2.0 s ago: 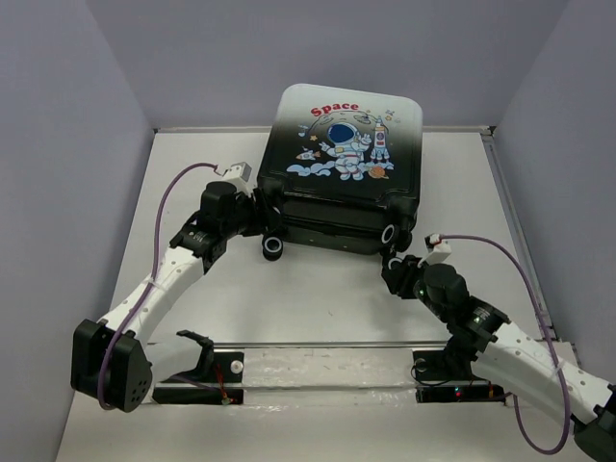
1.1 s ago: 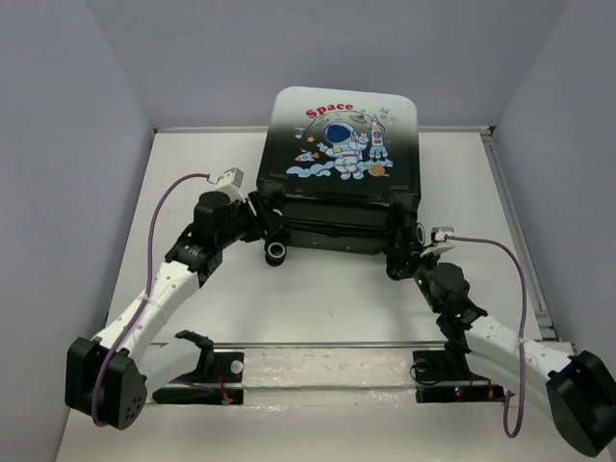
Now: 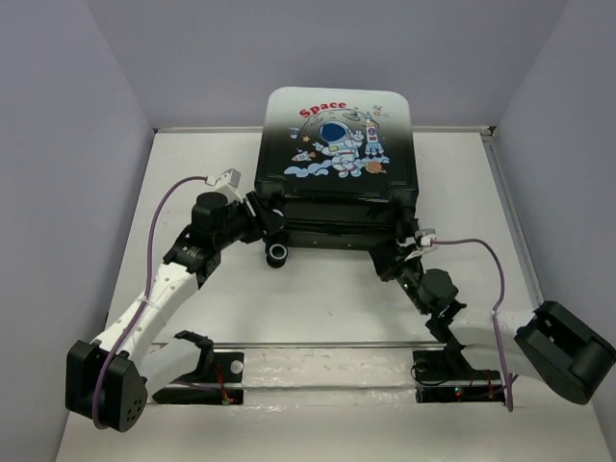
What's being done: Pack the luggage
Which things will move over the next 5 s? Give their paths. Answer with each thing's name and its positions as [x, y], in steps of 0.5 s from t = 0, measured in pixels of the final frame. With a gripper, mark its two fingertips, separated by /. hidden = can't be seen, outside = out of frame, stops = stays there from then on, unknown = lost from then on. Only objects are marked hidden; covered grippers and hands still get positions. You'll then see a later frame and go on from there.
black space-themed suitcase: [337, 170] [328, 170] [328, 170] [330, 170] [337, 168] [347, 171] [345, 174] [355, 179] stops
robot's left gripper: [270, 222]/[284, 218] [255, 215]/[267, 209] [255, 214]/[268, 208] [257, 215]/[269, 210] [258, 209]/[271, 203] [291, 222]/[302, 217] [278, 212]/[289, 203] [306, 236]/[314, 228] [308, 233]/[316, 226] [305, 231]/[315, 224] [298, 225]/[307, 217]
robot's right gripper: [369, 246]/[372, 246] [388, 245]/[402, 247] [373, 245]/[388, 243] [379, 240]/[380, 240] [355, 248]/[356, 248] [286, 247]/[288, 246] [235, 232]/[235, 232] [290, 297]/[304, 288] [296, 261]/[322, 246] [281, 238]/[309, 225] [285, 222]/[301, 216]

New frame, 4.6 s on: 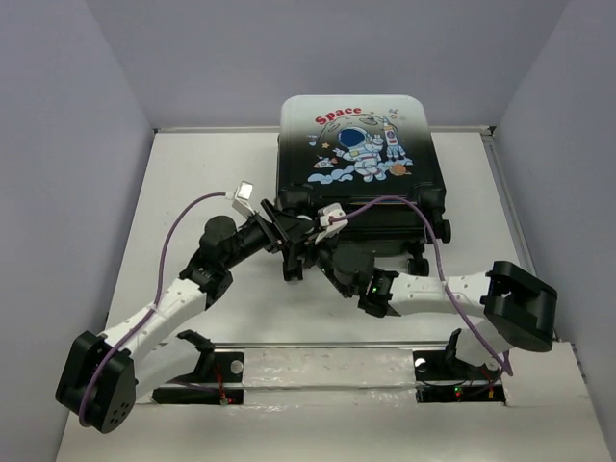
black space-themed suitcase: [359, 179] [359, 178] [358, 176] [357, 175] [356, 174] [357, 176] [357, 177] [358, 178] [357, 185] [342, 182] [333, 179]
robot's left gripper: [304, 230]/[313, 222] [295, 225]/[306, 217] [267, 246]/[275, 243] [286, 242]/[298, 241] [287, 237]/[296, 237] [283, 240]/[298, 239] [285, 241]/[295, 240] [289, 239]/[289, 239] [277, 243]/[279, 243] [239, 235]/[240, 235] [245, 232]/[245, 232]
robot's right gripper: [279, 236]/[307, 223] [283, 223]/[302, 215] [281, 224]/[301, 215] [277, 225]/[297, 216] [276, 226]/[295, 217] [278, 229]/[296, 220] [278, 232]/[297, 223] [280, 232]/[298, 223] [288, 244]/[306, 234] [325, 238]/[325, 238] [294, 249]/[312, 238]

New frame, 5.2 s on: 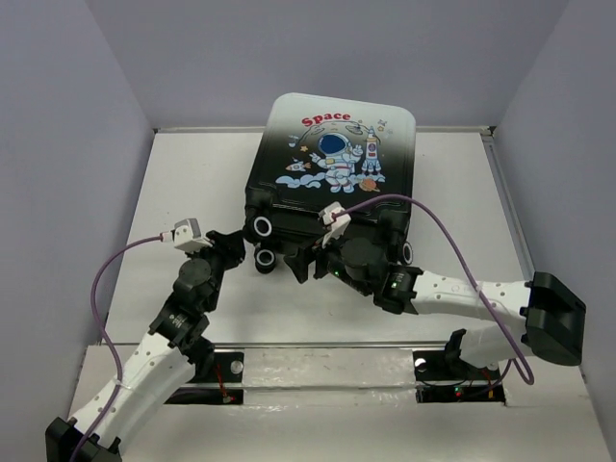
black space-themed suitcase: [333, 179] [335, 178] [340, 177] [342, 176] [342, 176] [342, 176] [342, 176] [342, 176] [342, 175] [343, 174] [350, 172]
robot's left gripper: [229, 235]/[241, 230] [233, 227]/[250, 220] [249, 221]/[263, 216] [246, 218]/[261, 213] [244, 218]/[258, 213] [247, 211]/[258, 206] [259, 206]/[260, 206] [274, 221]/[275, 221] [249, 219]/[260, 216] [253, 221]/[263, 218] [265, 220]/[267, 219]
robot's right gripper: [284, 256]/[307, 240] [275, 254]/[300, 237] [268, 244]/[294, 223] [253, 231]/[274, 208] [254, 230]/[273, 211] [275, 244]/[298, 223] [263, 250]/[288, 229] [264, 249]/[291, 230] [274, 252]/[302, 234] [275, 255]/[303, 236] [267, 239]/[295, 223]

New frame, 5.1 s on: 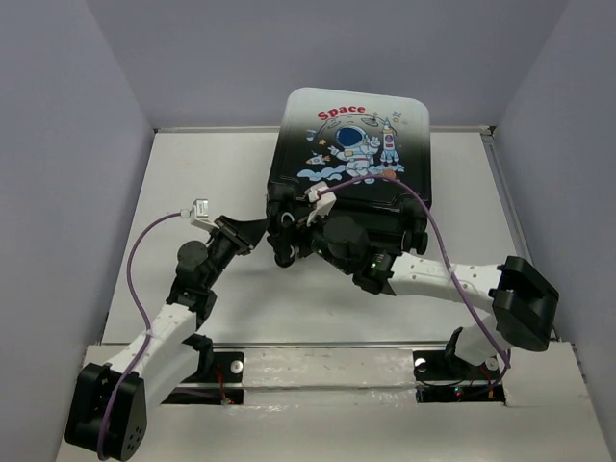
black space-themed suitcase: [351, 171] [352, 171] [352, 171] [355, 172] [364, 169] [369, 170] [369, 172] [368, 172] [368, 171] [367, 172] [367, 178]
robot's left gripper: [267, 221]/[268, 220] [272, 223]/[273, 222] [273, 223]/[274, 222] [268, 225]/[272, 224] [288, 227]/[294, 227] [268, 236]/[289, 234] [269, 258]/[284, 256] [292, 244]/[309, 245] [295, 234]/[309, 233] [304, 231]/[304, 231] [305, 245]/[306, 245]
robot's right gripper: [268, 236]/[296, 221] [272, 230]/[299, 222] [267, 214]/[292, 211] [278, 216]/[296, 214] [289, 216]/[308, 212] [297, 221]/[316, 215] [297, 224]/[315, 218] [295, 224]/[313, 218] [292, 224]/[310, 219] [290, 223]/[308, 218] [308, 239]/[325, 232]

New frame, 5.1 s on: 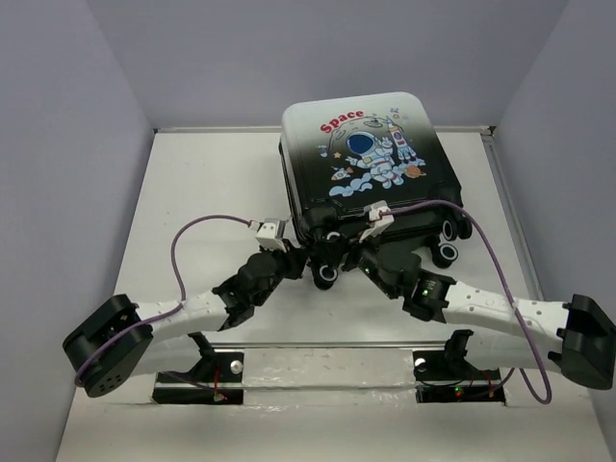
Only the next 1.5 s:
black space-themed suitcase: [368, 180] [368, 187] [352, 195] [346, 200]
robot's left gripper: [302, 246]/[303, 246] [237, 222]/[237, 222] [215, 206]/[238, 197] [185, 210]/[213, 205]
robot's right gripper: [318, 243]/[335, 236] [326, 255]/[343, 247] [278, 263]/[295, 251] [318, 247]/[347, 226]

